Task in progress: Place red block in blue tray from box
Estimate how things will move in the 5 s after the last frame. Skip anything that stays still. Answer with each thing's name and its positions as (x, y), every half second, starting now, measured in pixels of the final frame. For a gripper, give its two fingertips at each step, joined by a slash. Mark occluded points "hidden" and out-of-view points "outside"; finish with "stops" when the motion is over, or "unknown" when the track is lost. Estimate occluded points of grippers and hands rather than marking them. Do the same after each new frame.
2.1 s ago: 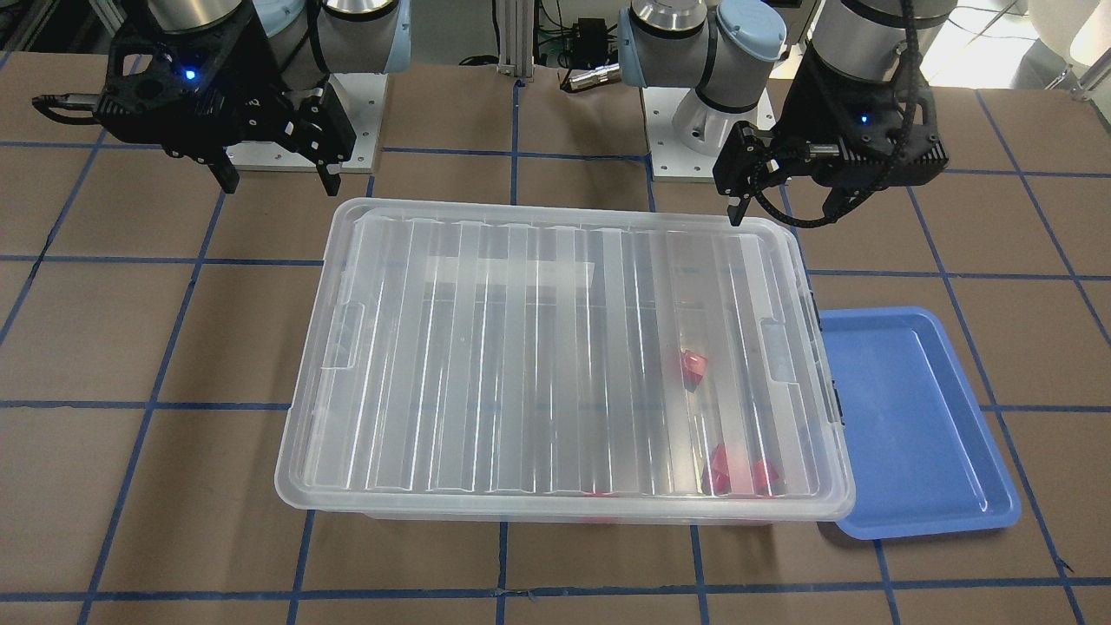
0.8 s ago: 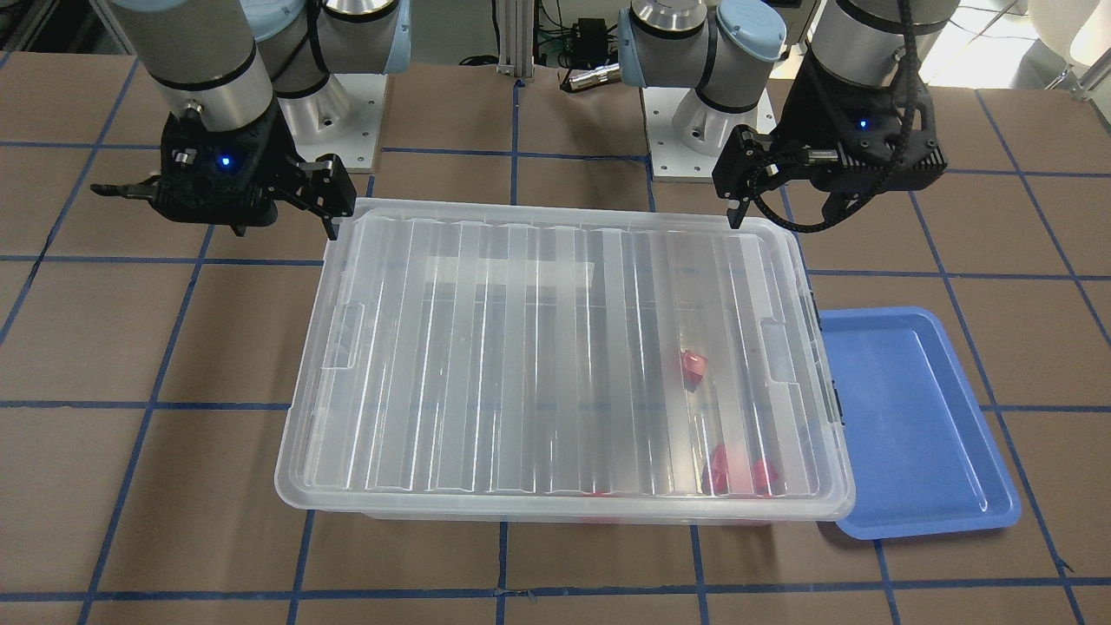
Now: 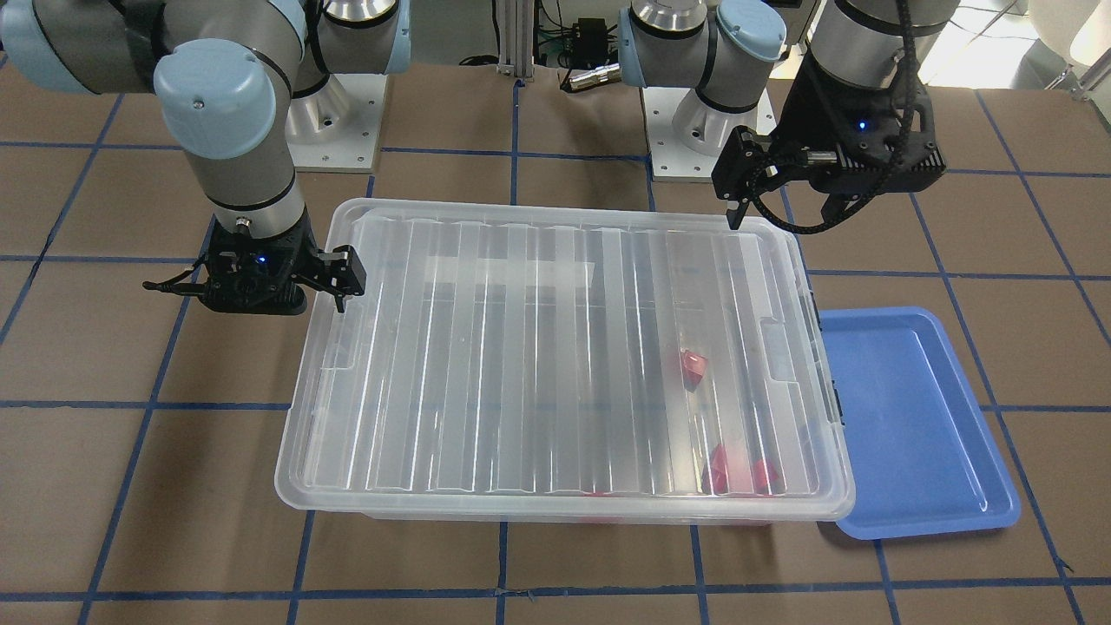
clear plastic box lid: (564, 356) (510, 357) (456, 357) (420, 356) (401, 354) (381, 352) (372, 351) stops
robot's left gripper: (822, 219)/(735, 222) (820, 220)/(734, 223) (819, 220)/(733, 223) (819, 218)/(733, 221) (818, 218)/(732, 222) (816, 219)/(730, 224) (816, 220)/(733, 231) (772, 267)/(713, 302) (737, 303)/(690, 343) (721, 316)/(680, 358) (715, 328)/(676, 370)
robot's right gripper: (335, 306)/(259, 303) (291, 310)/(212, 303) (222, 312)/(141, 303) (195, 309)/(113, 297) (155, 294)/(71, 276) (142, 285)/(56, 265) (216, 266)/(126, 251) (309, 228)/(221, 207) (309, 226)/(221, 206) (319, 226)/(232, 208) (321, 226)/(234, 209)

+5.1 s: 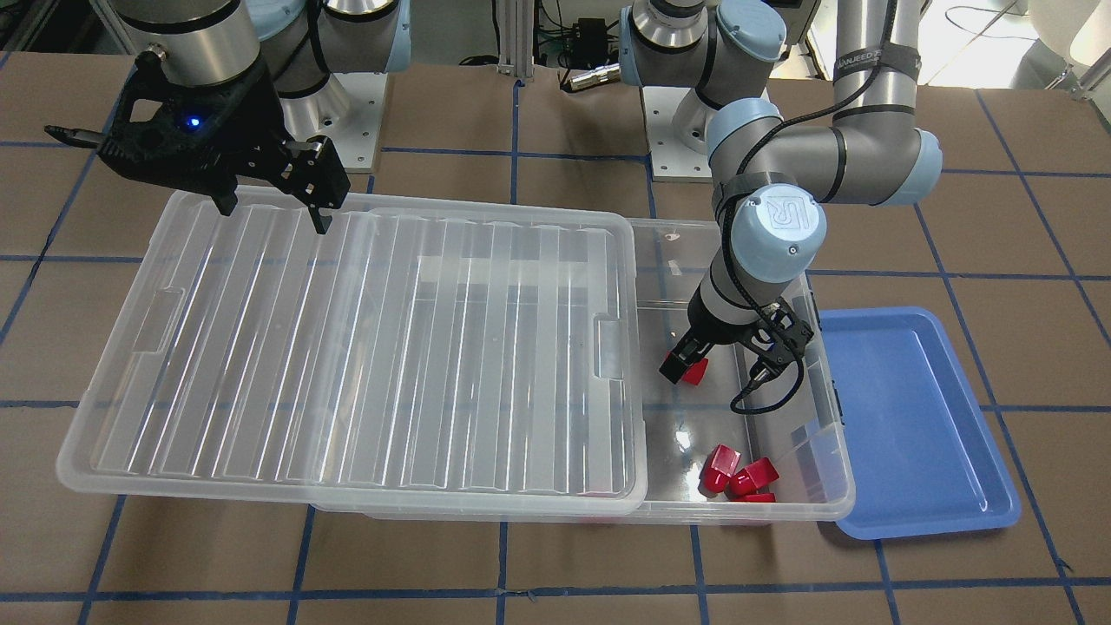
red block: (687, 366) (687, 366) (687, 366) (687, 366) (688, 367) (690, 368) (703, 366) (717, 363) (753, 340) (836, 340) (950, 366)
robot's left gripper: (714, 329)/(676, 371) (711, 334)/(673, 376) (708, 336)/(671, 378) (706, 341)/(670, 381) (702, 344)/(669, 381) (699, 348)/(670, 378) (695, 361)/(680, 375) (709, 354)/(693, 369) (762, 317)/(739, 331) (882, 319)/(856, 328) (949, 351)/(924, 355)
robot's right gripper: (321, 226)/(234, 209) (321, 226)/(234, 209) (321, 226)/(234, 209) (320, 226)/(233, 209) (325, 225)/(239, 208) (321, 223)/(233, 208) (321, 221)/(231, 209) (321, 221)/(231, 209) (321, 221)/(231, 209) (319, 222)/(229, 209) (239, 235)/(147, 223)

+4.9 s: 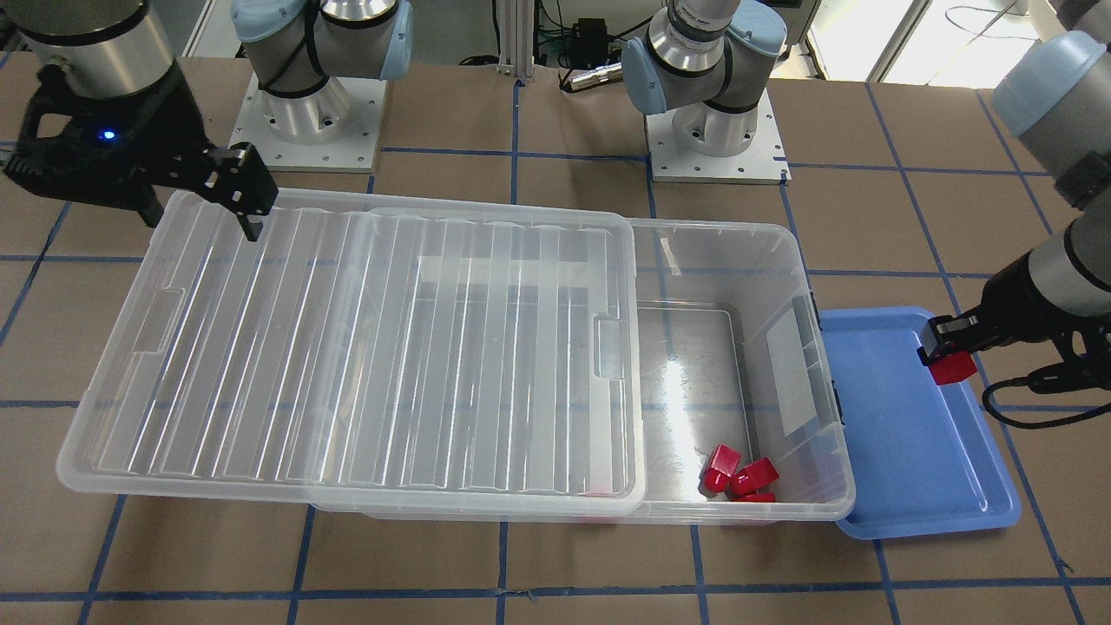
clear plastic box lid: (372, 351) (372, 351) (372, 351) (372, 351) (372, 351) (372, 351) (372, 351) (423, 353) (477, 356) (515, 357) (549, 358)
red block: (950, 365) (951, 380) (939, 385) (926, 389) (899, 401) (873, 413) stops
robot's left gripper: (946, 347)/(921, 351) (954, 369)/(931, 372) (935, 377)/(913, 379) (926, 379)/(904, 381) (921, 380)/(898, 382) (932, 379)/(894, 383) (964, 361)/(905, 366) (924, 314)/(848, 322) (817, 248)/(730, 244) (793, 221)/(705, 218) (823, 218)/(736, 218)
robot's right gripper: (256, 233)/(165, 220) (102, 249)/(16, 237) (98, 280)/(19, 266) (100, 285)/(22, 271) (106, 287)/(28, 274) (121, 287)/(45, 275) (125, 287)/(48, 276) (167, 293)/(89, 286) (227, 297)/(151, 299) (282, 300)/(207, 307) (282, 295)/(202, 303)

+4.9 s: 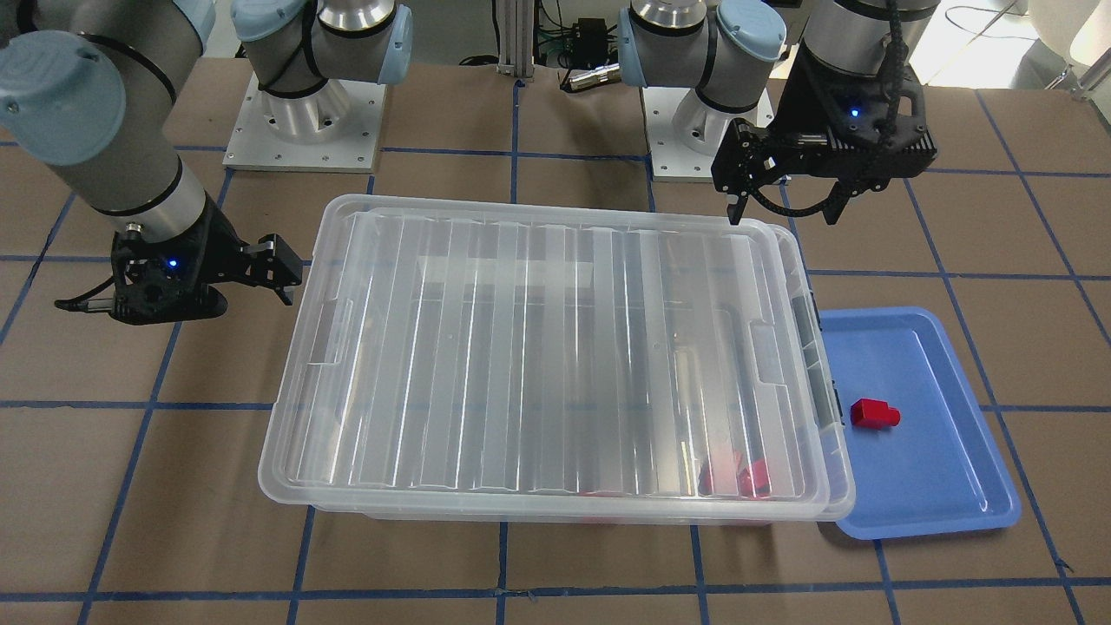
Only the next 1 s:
robot's left gripper: (822, 218)/(735, 218) (831, 220)/(744, 221) (849, 227)/(762, 226)
robot's right gripper: (287, 297)/(208, 305) (261, 224)/(165, 233) (290, 200)/(193, 206)

